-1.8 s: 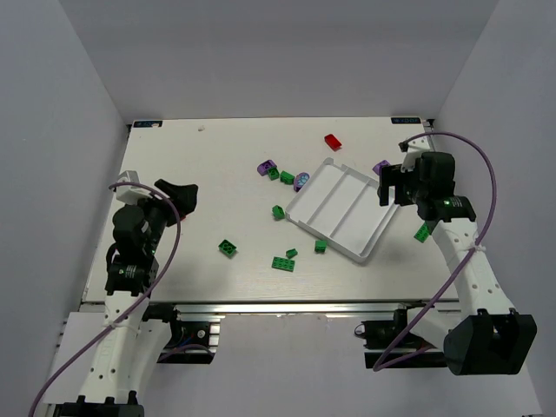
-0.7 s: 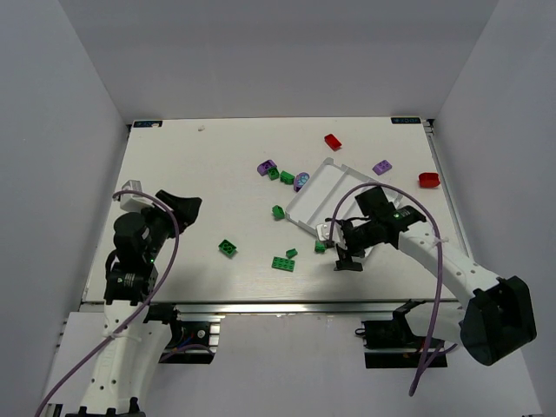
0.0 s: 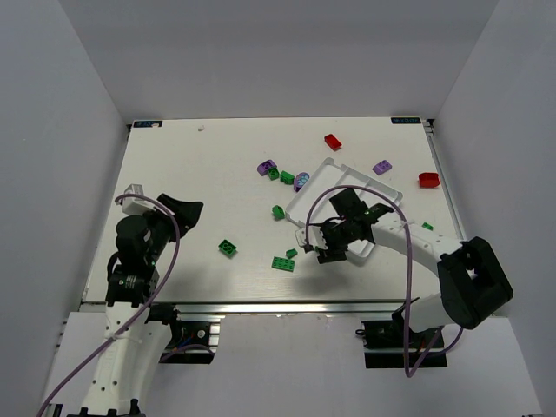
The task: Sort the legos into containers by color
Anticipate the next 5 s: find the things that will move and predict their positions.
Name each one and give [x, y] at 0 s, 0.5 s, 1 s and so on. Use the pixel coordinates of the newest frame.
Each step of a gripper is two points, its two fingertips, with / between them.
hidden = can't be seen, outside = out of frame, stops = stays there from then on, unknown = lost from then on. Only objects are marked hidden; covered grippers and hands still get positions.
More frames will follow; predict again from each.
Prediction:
green square brick: hidden hidden hidden [350, 215] [365, 226] hidden [369, 200] hidden hidden hidden [369, 200]
dark green studded brick: [228, 248] [228, 248] [228, 248] [228, 248] [228, 248] [228, 248] [228, 248] [228, 248] hidden hidden [335, 204]
left gripper: [195, 224]/[203, 204] [196, 226]/[204, 206] [199, 227]/[211, 208] [204, 230]/[220, 212] [214, 236]/[234, 221] [211, 248]/[234, 232] [207, 255]/[238, 237] [211, 256]/[244, 239] [218, 254]/[240, 244] [238, 237]/[254, 236] [316, 214]/[329, 209]
right gripper: [319, 262]/[345, 259] [316, 255]/[340, 253] [333, 227]/[347, 233] [349, 210]/[357, 221] [362, 217]/[372, 224] [365, 197]/[377, 204] [353, 204]/[373, 213] [343, 219]/[368, 227] [342, 220]/[367, 228] [344, 214]/[371, 223] [359, 182]/[378, 195]

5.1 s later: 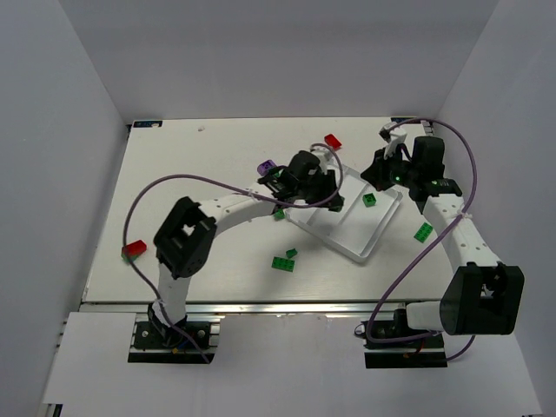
dark green studded brick: [335, 204] [368, 212] [368, 220] stops
left gripper: [331, 210]/[342, 204] [362, 214]/[374, 208] [359, 215]/[374, 211] [335, 216]/[349, 213] [318, 219]/[332, 214] [302, 222]/[316, 215] [288, 223]/[302, 214] [293, 220]/[307, 210] stops
right gripper: [361, 175]/[380, 190] [376, 170]/[386, 185] [379, 174]/[390, 187] [399, 186]/[408, 195] [400, 202]/[416, 212] [401, 218]/[423, 229] [402, 231]/[429, 243] [407, 233]/[426, 243] [405, 231]/[425, 243] [411, 232]/[422, 242] [405, 231]/[416, 241]

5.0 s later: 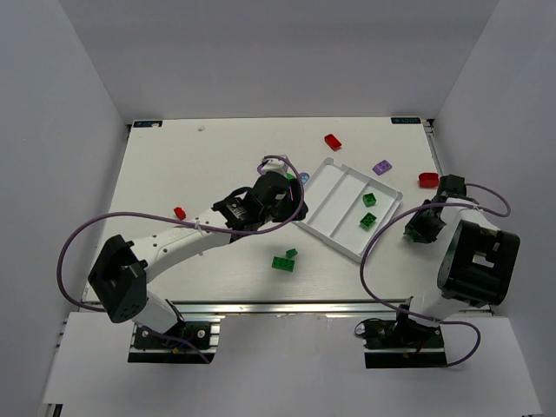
long green brick: [415, 232] [407, 213] [380, 211] [376, 209] [376, 208] [376, 208] hidden hidden hidden hidden hidden
left gripper: [293, 221]/[307, 211] [289, 227]/[303, 217] [280, 235]/[294, 224] [268, 245]/[280, 235] [265, 257]/[278, 248] [278, 271]/[292, 243] [253, 247]/[267, 232] [228, 257]/[247, 230] [219, 265]/[241, 231] [228, 270]/[248, 236] [247, 274]/[264, 245]
right gripper: [406, 231]/[416, 242] [397, 217]/[409, 225] [372, 215]/[387, 221] [363, 206]/[385, 209] [357, 198]/[379, 205] [343, 208]/[347, 229] [320, 255]/[339, 253] [298, 255]/[313, 259] [287, 250]/[296, 256] [285, 241]/[293, 247] [304, 233]/[318, 242]

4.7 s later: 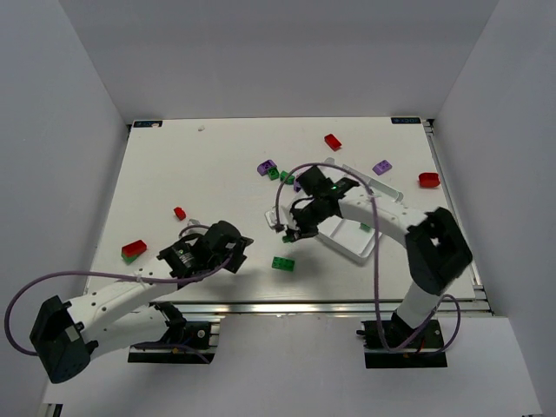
tiny green brick: [288, 239] hidden hidden [354, 235] stops
long green brick: [283, 264] [283, 264] [283, 264] [283, 264] [282, 266] [297, 247] [324, 222] [352, 224] [358, 236] [361, 241] [361, 242]
left gripper: [235, 273]/[253, 241] [258, 274]/[274, 249] [274, 274]/[290, 255] [278, 271]/[293, 256] [279, 272]/[290, 262] [293, 252]/[303, 244] [320, 226]/[331, 221] [349, 227]/[359, 225] [352, 231]/[364, 229] [352, 223]/[367, 218] [307, 208]/[322, 200]
right gripper: [286, 234]/[294, 241] [322, 232]/[341, 243] [345, 230]/[372, 244] [346, 229]/[372, 244] [348, 228]/[372, 244] [354, 210]/[375, 225] [370, 184]/[386, 198] [391, 170]/[405, 185] [386, 174]/[402, 188] [384, 176]/[402, 190] [373, 193]/[393, 204]

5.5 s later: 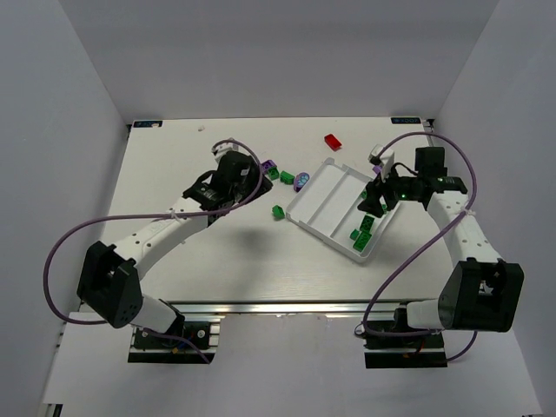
small green block: [278, 212] [278, 212] [278, 212] [278, 212] [278, 212] [279, 215] [279, 218] [284, 220] [326, 205] [350, 228] [350, 228]
left gripper: [257, 198]/[272, 185] [243, 207]/[270, 190] [249, 212]/[277, 200] [256, 211]/[281, 202] [265, 211]/[284, 205] [271, 215]/[282, 212] [272, 217]/[281, 214] [277, 217]/[286, 214] [318, 203]/[329, 199] [336, 218]/[350, 214] [309, 197]/[323, 191]
right gripper: [358, 208]/[380, 217] [354, 213]/[375, 221] [353, 214]/[374, 222] [353, 214]/[374, 223] [353, 215]/[374, 223] [353, 215]/[374, 223] [353, 215]/[374, 223] [355, 211]/[376, 220] [369, 192]/[387, 203] [384, 182]/[400, 194] [365, 186]/[384, 195]

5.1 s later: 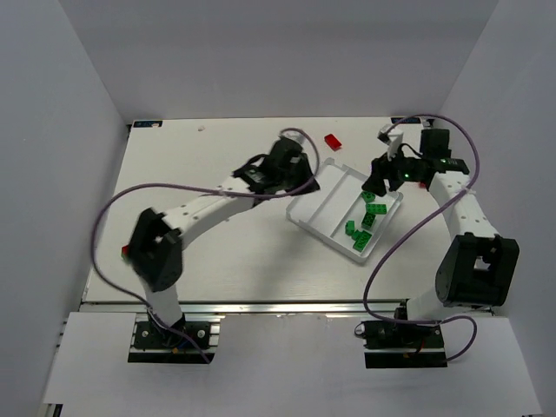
chunky green brick: hidden [287, 177] [287, 177] hidden hidden [296, 174] [332, 177] [357, 207] [355, 211] stops
left gripper: [305, 194]/[319, 187] [239, 218]/[253, 204] [211, 231]/[224, 215] [208, 233]/[221, 216] [208, 234]/[221, 217] [209, 237]/[222, 221] [211, 238]/[225, 224] [214, 237]/[228, 224] [214, 239]/[228, 225] [220, 226]/[236, 213] [217, 223]/[234, 209]
right gripper: [362, 187]/[381, 195] [308, 177]/[323, 180] [278, 179]/[293, 181] [281, 181]/[294, 182] [282, 180]/[292, 183] [294, 175]/[301, 181] [332, 173]/[335, 186] [354, 204]/[363, 214] [351, 208]/[364, 216] [333, 194]/[349, 199] [279, 171]/[295, 174]

